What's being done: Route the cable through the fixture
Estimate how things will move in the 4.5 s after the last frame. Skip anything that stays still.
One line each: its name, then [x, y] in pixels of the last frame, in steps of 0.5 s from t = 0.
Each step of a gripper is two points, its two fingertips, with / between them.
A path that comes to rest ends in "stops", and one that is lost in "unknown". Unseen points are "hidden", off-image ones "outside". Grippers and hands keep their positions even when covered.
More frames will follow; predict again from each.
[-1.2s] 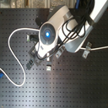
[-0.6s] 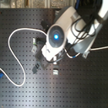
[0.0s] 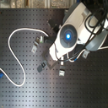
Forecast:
robot's right gripper: [62, 46]/[63, 45] [62, 45]/[63, 45] [61, 44]/[62, 44] [57, 44]/[58, 44] [62, 46]/[63, 46] [62, 45]/[63, 45] [60, 45]/[61, 45] [60, 43]/[61, 44] [59, 42]/[60, 43] [58, 43]/[59, 43]

